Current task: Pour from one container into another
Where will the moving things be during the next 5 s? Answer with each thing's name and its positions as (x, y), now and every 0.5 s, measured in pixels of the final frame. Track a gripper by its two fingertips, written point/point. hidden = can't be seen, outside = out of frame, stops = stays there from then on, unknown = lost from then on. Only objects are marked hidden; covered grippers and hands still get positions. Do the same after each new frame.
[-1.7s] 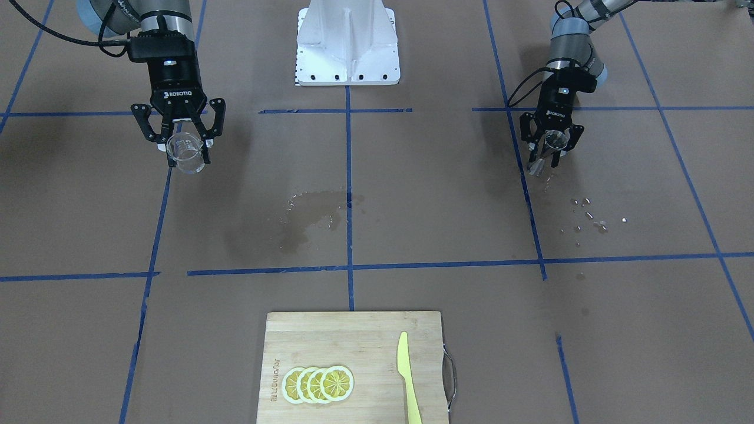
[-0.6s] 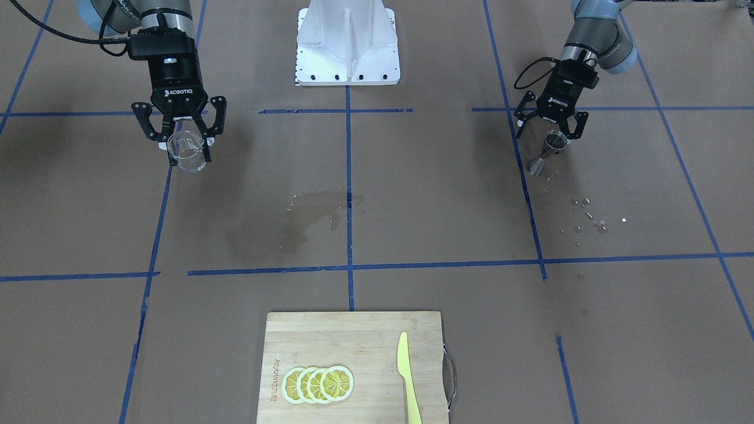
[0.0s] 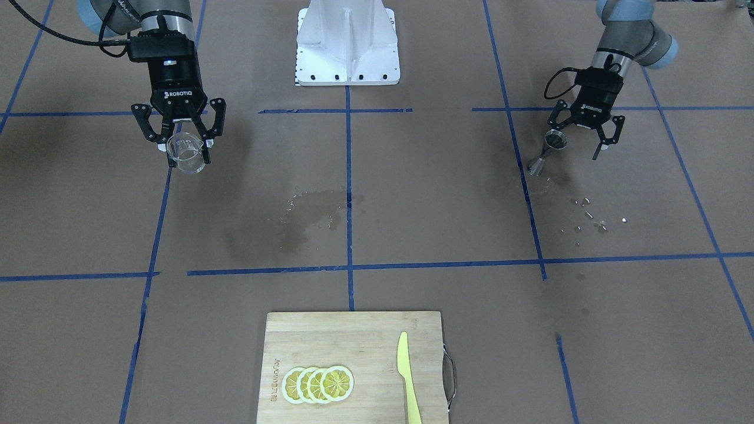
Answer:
clear glass measuring cup: (186, 152) (182, 157) (173, 168) (160, 183) (147, 198) (149, 194) (151, 189) (151, 187) (149, 184) stops
robot's left gripper: (590, 161)/(552, 149) (654, 173)/(611, 162) (703, 201)/(654, 190) (741, 221)/(688, 207) (753, 219)/(701, 202) outside/(702, 198) stops
robot's right gripper: (206, 165)/(176, 168) (203, 168)/(174, 171) (195, 174)/(166, 176) (189, 187)/(162, 189) (163, 208)/(138, 210) (157, 208)/(132, 209) (167, 200)/(143, 202) (161, 197)/(138, 198) (161, 195)/(138, 196) (164, 193)/(139, 194) (170, 189)/(135, 191)

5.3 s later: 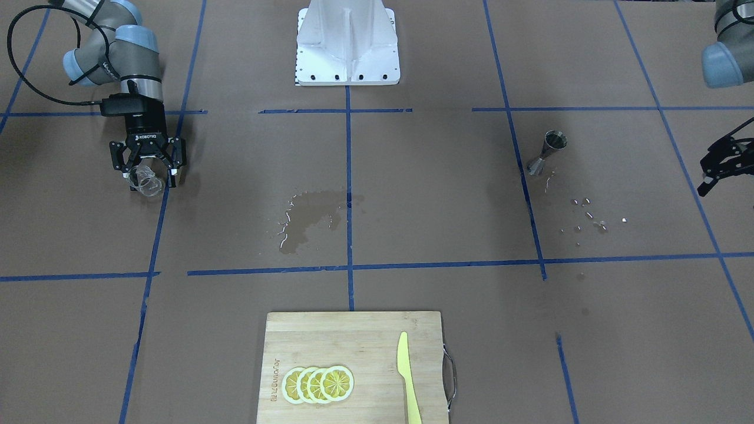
robot's left gripper: outside/(703, 194) outside/(703, 192) outside/(703, 192) outside/(705, 191) outside/(707, 192) outside/(707, 185) outside/(708, 173) outside/(708, 158) outside/(738, 146) outside outside
robot's right gripper: (171, 188)/(136, 191) (173, 187)/(137, 190) (174, 184)/(136, 188) (163, 161)/(124, 170) (145, 147)/(107, 157) (72, 164)/(29, 174) outside outside outside stops

